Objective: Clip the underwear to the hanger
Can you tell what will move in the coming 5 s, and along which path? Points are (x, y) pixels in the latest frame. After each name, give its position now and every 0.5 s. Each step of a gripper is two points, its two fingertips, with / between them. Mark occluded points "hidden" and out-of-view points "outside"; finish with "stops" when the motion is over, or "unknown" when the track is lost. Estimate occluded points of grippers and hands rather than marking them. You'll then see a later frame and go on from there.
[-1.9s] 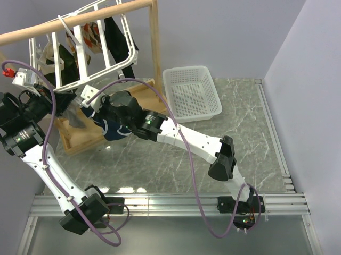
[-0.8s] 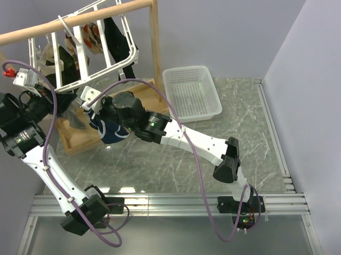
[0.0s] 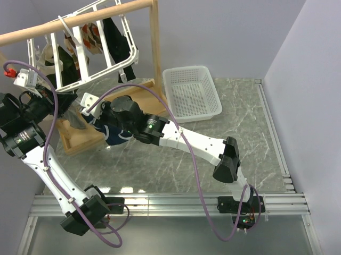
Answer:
navy underwear with white trim: (108, 126) (107, 125) (107, 123) (107, 122) (107, 120) (106, 117) (106, 115) (105, 116) (121, 130) (135, 142) (134, 147)
white plastic clip hanger: (82, 46) (82, 47) (83, 47) (84, 48) (84, 47) (81, 49) (77, 51) (74, 52) (71, 52) (72, 52) (74, 52)
robot's left gripper: (76, 95)/(76, 95) (76, 95)/(76, 95) (77, 96)/(77, 96) (77, 97)/(77, 97) (77, 96)/(77, 97) (73, 93)/(77, 94) (72, 95)/(84, 98) (64, 96)/(75, 98) (40, 96)/(49, 95) (34, 95)/(49, 95) (56, 84)/(65, 88)
robot's right gripper: (96, 109)/(96, 109) (95, 107)/(95, 107) (94, 106)/(94, 106) (94, 103)/(94, 103) (94, 101)/(94, 101) (93, 97)/(93, 97) (92, 93)/(92, 93) (93, 95)/(93, 95) (108, 111)/(108, 111) (126, 127)/(126, 127) (122, 133)/(126, 122)

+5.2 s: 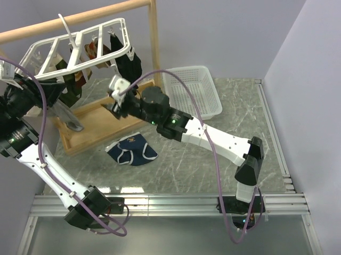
white plastic clip hanger: (76, 52) (76, 52) (78, 50) (80, 49) stops
robot's left gripper: (59, 81)/(64, 83) (62, 81)/(64, 82) (68, 82)/(69, 83) (73, 85)/(74, 85) (72, 86)/(76, 87) (63, 86)/(76, 87) (64, 87)/(76, 88) (69, 86)/(78, 87) (75, 83)/(76, 83) stops
robot's right gripper: (101, 104)/(107, 93) (78, 102)/(84, 90) (68, 97)/(76, 84) (72, 95)/(78, 86) (76, 90)/(78, 88) (76, 93)/(78, 91) (75, 95)/(77, 93) (76, 96)/(77, 93) (75, 95)/(77, 93) (94, 117)/(99, 106) (117, 152)/(119, 143)

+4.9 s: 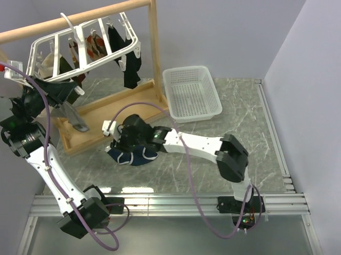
navy underwear with white trim: (132, 150) (132, 150) (135, 158) (135, 158) (135, 158) (135, 158) (135, 158) (137, 158) (129, 149) (102, 124) (111, 117)
robot's right gripper: (117, 150)/(119, 140) (125, 158)/(125, 154) (127, 167)/(128, 159) (112, 163)/(110, 150) (123, 170)/(119, 158) (119, 168)/(115, 156) (119, 163)/(116, 152) (120, 162)/(119, 160) (118, 148)/(118, 148) (102, 104)/(102, 104) (98, 100)/(98, 100)

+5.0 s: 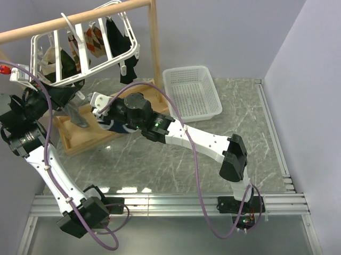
navy underwear with white trim: (111, 117) (110, 118) (106, 118) (101, 117) (101, 114) (98, 116) (97, 116) (96, 114) (96, 121) (85, 115) (68, 119)
white plastic clip hanger: (83, 47) (83, 47) (83, 47) (82, 47) (82, 48) (80, 49) (79, 50) (75, 51) (83, 48) (76, 51) (77, 49)
robot's left gripper: (76, 87)/(76, 87) (76, 87)/(76, 87) (76, 88)/(76, 88) (76, 87)/(76, 87) (74, 86)/(76, 86) (71, 85)/(77, 86) (65, 82)/(81, 84) (56, 77)/(75, 76) (62, 88)/(78, 83) (48, 80)/(64, 72) (39, 81)/(54, 73)
robot's right gripper: (98, 100)/(98, 100) (95, 102)/(95, 102) (91, 97)/(91, 97) (85, 94)/(85, 94) (83, 92)/(83, 92) (82, 94)/(82, 94) (81, 95)/(81, 95) (81, 94)/(81, 94) (83, 109)/(86, 98) (102, 105)/(109, 90) (131, 85)/(138, 73)

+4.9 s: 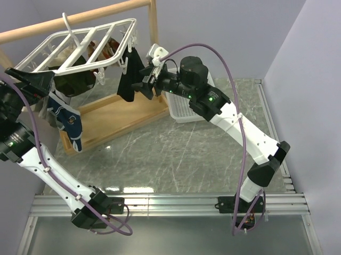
navy underwear with white trim: (66, 120) (81, 113) (80, 120) (90, 116) (90, 117) (93, 117) (92, 117) stops
robot's left gripper: (37, 80)/(51, 71) (46, 88)/(59, 82) (53, 92)/(71, 93) (57, 93)/(76, 95) (58, 95)/(76, 97) (66, 87)/(78, 91) (83, 74)/(98, 87) (100, 81)/(114, 92) (126, 83)/(141, 92) (115, 75)/(133, 80) (116, 70)/(129, 74)
robot's right gripper: (132, 85)/(139, 72) (121, 81)/(127, 68) (118, 84)/(122, 72) (107, 86)/(112, 73) (108, 78)/(115, 68) (112, 78)/(118, 70) (124, 84)/(130, 75) (139, 77)/(145, 69) (141, 73)/(148, 65) (141, 68)/(147, 59) (136, 70)/(142, 61)

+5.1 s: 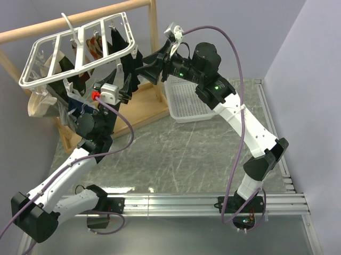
navy underwear with white trim: (91, 117) (91, 117) (89, 117) (87, 117) (85, 118) stops
robot's left gripper: (117, 69)/(130, 73) (120, 65)/(123, 66) (121, 69)/(124, 70) (125, 73)/(128, 74) (124, 73)/(128, 75) (108, 84)/(124, 95) (119, 120)/(125, 138) (125, 123)/(130, 142) (113, 111)/(120, 128) (101, 108)/(109, 125) (94, 100)/(103, 118)
robot's right gripper: (136, 69)/(142, 60) (135, 69)/(141, 60) (129, 67)/(135, 58) (120, 72)/(128, 64) (120, 72)/(123, 69) (121, 69)/(122, 69) stops

